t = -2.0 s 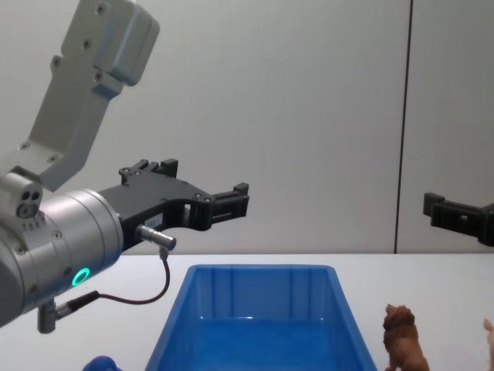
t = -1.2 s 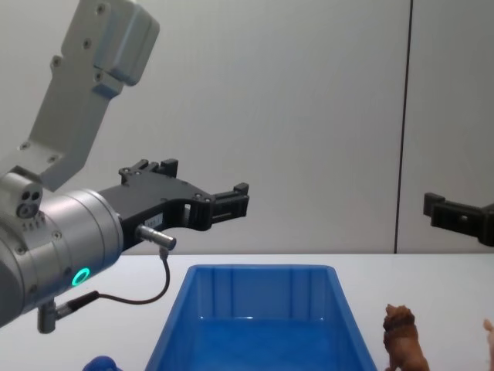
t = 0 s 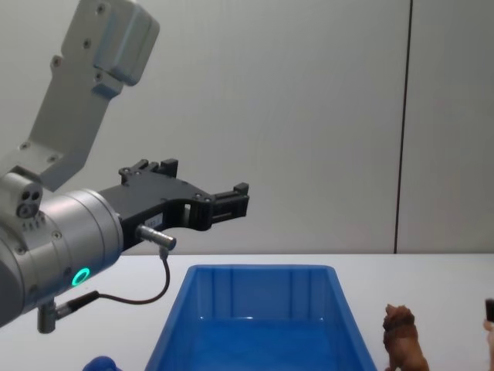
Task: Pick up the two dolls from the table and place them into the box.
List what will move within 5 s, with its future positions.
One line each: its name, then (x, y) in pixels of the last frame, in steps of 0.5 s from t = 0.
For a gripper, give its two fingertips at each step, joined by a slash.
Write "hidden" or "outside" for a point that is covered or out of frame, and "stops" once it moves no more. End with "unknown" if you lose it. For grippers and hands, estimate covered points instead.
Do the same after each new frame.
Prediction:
pink toy pig: (492, 348) (492, 348) (492, 348) (488, 334) (464, 271) (387, 227) (312, 255) (264, 345) (255, 363) stops
right gripper: (488, 310)/(492, 305) outside outside outside (448, 264)/(471, 256) (378, 233)/(398, 226) (312, 228)/(340, 221) (284, 238)/(338, 229) (309, 260)/(364, 251) (346, 284)/(398, 278) (377, 306)/(424, 302)

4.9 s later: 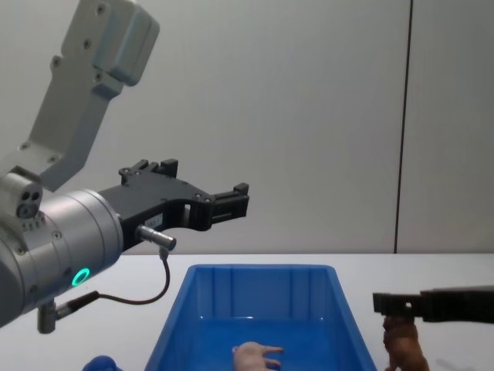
pink toy pig: (255, 363) (255, 363) (255, 363) (255, 363) (255, 363) (241, 365) (226, 368) (221, 369) stops
brown toy lion: (404, 347) (404, 347) (401, 337) (390, 286) (327, 217) (312, 268) (298, 318) (292, 339) stops
left gripper: (171, 165)/(242, 189) (171, 165)/(242, 189) (171, 165)/(242, 189) (171, 165)/(242, 189) (171, 165)/(242, 189) (171, 165)/(242, 189) (171, 165)/(242, 189) (170, 166)/(241, 190) (137, 183)/(210, 211) (76, 238)/(154, 268) (50, 297)/(129, 322)
right gripper: (376, 303)/(425, 299) (381, 316)/(421, 311) (383, 316)/(414, 310) (371, 260)/(401, 256) (311, 192)/(343, 186) (312, 199)/(352, 196) (312, 207)/(361, 205) (338, 207)/(392, 204) (362, 204)/(419, 200) (370, 202)/(426, 198) (372, 202)/(427, 198)

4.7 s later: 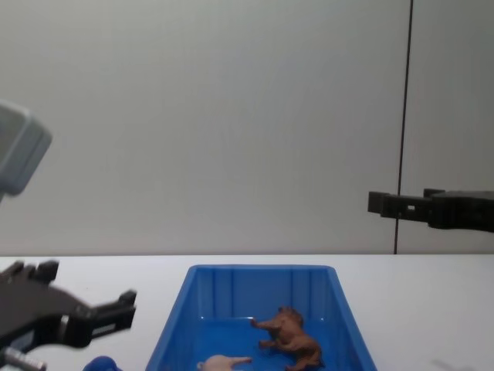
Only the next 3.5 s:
blue toy figure: (101, 369) (101, 369) (101, 368) (100, 363) (99, 358) (103, 317) (155, 255) (213, 293)
left gripper: (50, 267)/(130, 298) (49, 317)/(129, 338) (51, 356)/(127, 369) (62, 353)/(123, 369) (73, 351)/(119, 367) (85, 312)/(121, 327) (138, 250)/(171, 266) (195, 223)/(245, 250)

